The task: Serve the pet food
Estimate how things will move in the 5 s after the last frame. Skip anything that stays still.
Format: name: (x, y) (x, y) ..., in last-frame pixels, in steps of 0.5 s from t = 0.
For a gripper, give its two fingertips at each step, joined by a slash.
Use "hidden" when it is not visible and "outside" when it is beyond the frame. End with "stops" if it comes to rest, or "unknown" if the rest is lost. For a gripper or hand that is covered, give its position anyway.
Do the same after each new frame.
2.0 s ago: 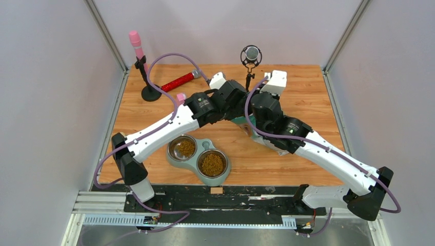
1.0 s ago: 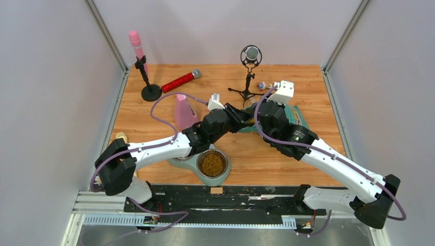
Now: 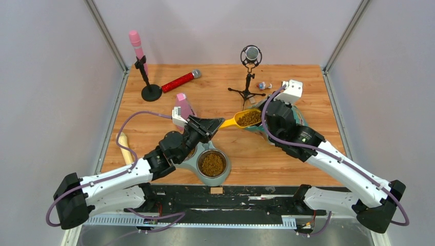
yellow scoop: (242, 120) (245, 121) (228, 120) (212, 118) (194, 122) (181, 133) (172, 144) (167, 151) (166, 150) (167, 145) (173, 138)
robot's left gripper: (222, 120)/(223, 118) (225, 122)/(224, 120) (220, 123)/(219, 121) (201, 121)/(199, 119) (176, 130)/(175, 128) (163, 139)/(162, 136) (152, 151)/(153, 148) (154, 155)/(156, 151) (156, 150)/(158, 146) (156, 146)/(159, 143) (163, 136)/(167, 134)

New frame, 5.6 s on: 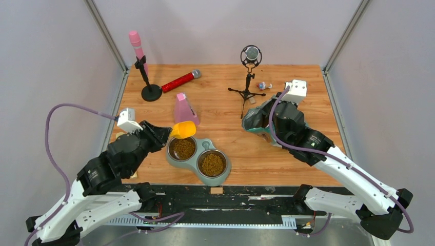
yellow scoop: (180, 130) (226, 120) (246, 115) (251, 114) hidden hidden hidden (253, 126) (255, 124) (256, 122) (252, 122)
robot's left gripper: (168, 129)/(172, 128) (207, 113)/(209, 113) (230, 106)/(233, 106) (242, 106)/(247, 105) (255, 114)/(260, 113) (258, 122)/(262, 120) (245, 122)/(247, 120) (235, 123)/(237, 121) (231, 126)/(232, 124) (239, 117)/(240, 114) (233, 116)/(234, 113)

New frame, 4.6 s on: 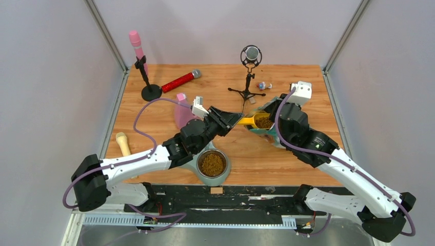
yellow scoop: (257, 121) (250, 122) (247, 121) (247, 120) (233, 120) (215, 121) (194, 128) (175, 137) (166, 145) (162, 149) (160, 147)
robot's left gripper: (240, 115)/(242, 113) (231, 117)/(232, 114) (223, 118)/(222, 115) (224, 119)/(223, 116) (221, 117)/(219, 115) (196, 120)/(195, 117) (170, 131)/(169, 128) (153, 139)/(153, 136) (147, 145)/(148, 142) (146, 146)/(149, 143) (144, 147)/(146, 144)

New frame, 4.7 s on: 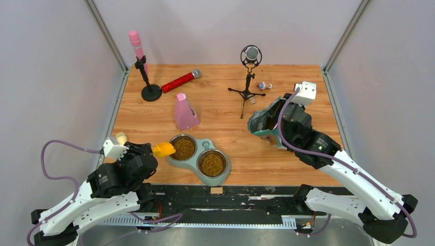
yellow scoop: (160, 149) (160, 146) (162, 144) (160, 140) (156, 137) (155, 135) (159, 134) stops
teal dog food bag: (277, 124) (277, 124) (277, 124) (277, 124) (276, 124) (276, 124) (275, 124) (276, 125) (276, 126) (273, 127) (265, 127)
robot's left gripper: (146, 147)/(149, 143) (145, 144)/(148, 141) (154, 136)/(159, 134) (146, 136)/(149, 133) (141, 137)/(142, 133) (144, 141)/(145, 133) (141, 154)/(143, 136) (170, 104)/(181, 97) (247, 108)/(258, 119) (256, 111)/(262, 118) (249, 116)/(249, 116)
robot's right gripper: (280, 100)/(280, 100) (280, 100)/(280, 100) (280, 100)/(280, 100) (279, 100)/(280, 100) (279, 100)/(279, 100) (277, 99)/(278, 99) (277, 99)/(278, 99) (275, 101)/(276, 101) (274, 103)/(274, 103) (273, 104)/(273, 104) (265, 105)/(265, 105)

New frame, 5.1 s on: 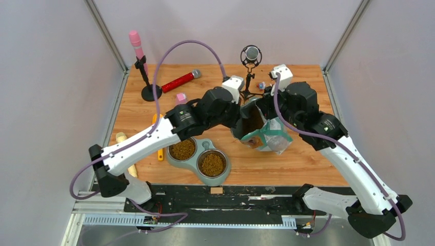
teal dog food bag: (262, 126) (248, 120) (248, 115) (248, 115) (248, 116) (248, 117) (248, 117) (248, 116) (250, 116) (252, 122) (250, 120)
robot's left gripper: (241, 116)/(241, 116) (234, 104)/(234, 104) (235, 95)/(235, 95) (233, 91)/(237, 91) (205, 80)/(223, 92) (218, 86)/(226, 108) (233, 82)/(233, 103) (239, 95)/(236, 105) (237, 98)/(237, 98) (228, 105)/(228, 105) (225, 106)/(225, 106)
robot's right gripper: (258, 102)/(258, 102) (245, 97)/(255, 89) (257, 112)/(274, 90) (259, 113)/(265, 103) (264, 108)/(264, 107) (263, 110)/(263, 109) (261, 110)/(262, 109) (264, 105)/(264, 105) (272, 103)/(272, 103) (280, 109)/(280, 109) (277, 108)/(279, 101)

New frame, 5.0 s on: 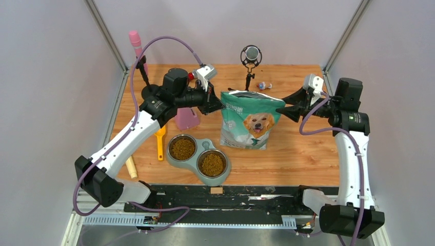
teal dog food bag: (249, 120) (249, 119) (249, 119) (249, 120) (249, 122) (247, 126) (245, 127) (245, 128) stops
robot's left gripper: (225, 106)/(225, 106) (225, 106)/(225, 106) (230, 92)/(233, 110) (237, 100)/(236, 108) (234, 111)/(234, 111) (231, 113)/(231, 113) (229, 114)/(229, 114) (228, 116)/(228, 116) (227, 111)/(226, 118) (237, 120)/(236, 120) (237, 116)/(237, 116)
robot's right gripper: (276, 109)/(279, 101) (273, 103)/(273, 102) (273, 102)/(273, 102) (273, 101)/(273, 101) (277, 104)/(277, 104) (264, 115)/(265, 109) (262, 112)/(262, 111) (254, 113)/(254, 112) (256, 114)/(256, 113) (255, 115)/(256, 115) (253, 120)/(254, 115)

